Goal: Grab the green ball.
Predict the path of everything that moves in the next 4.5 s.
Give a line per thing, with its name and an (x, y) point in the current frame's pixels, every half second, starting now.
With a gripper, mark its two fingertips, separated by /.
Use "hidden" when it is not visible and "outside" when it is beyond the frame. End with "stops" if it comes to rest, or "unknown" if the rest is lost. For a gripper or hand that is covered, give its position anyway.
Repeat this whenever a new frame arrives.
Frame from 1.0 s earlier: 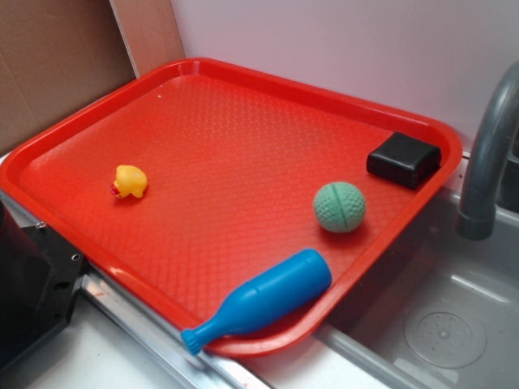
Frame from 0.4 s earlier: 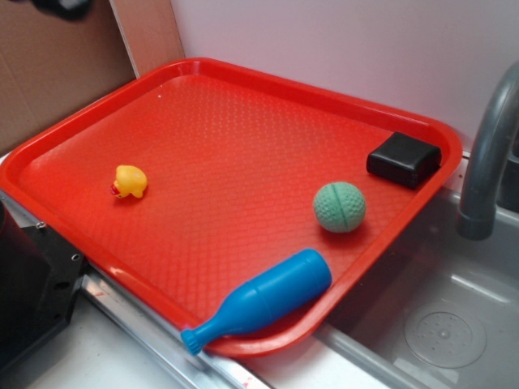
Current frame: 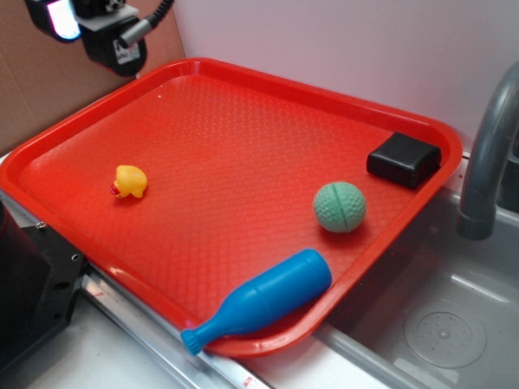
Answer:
green ball: (340, 207) (340, 207) (340, 207) (340, 207) (341, 206) (343, 198) (339, 194) (217, 90) (144, 28) hidden
blue plastic bottle: (264, 299) (264, 299) (264, 299) (264, 300) (248, 301) (272, 269) (287, 260) (236, 276) (204, 288) (199, 292)
robot's right gripper: (85, 44)/(129, 70) (86, 44)/(131, 71) (288, 98)/(304, 155) (331, 139)/(328, 192) (343, 193)/(335, 247) (350, 204)/(344, 256) (339, 202)/(338, 232) (243, 107)/(249, 126) (103, 15)/(118, 28) outside

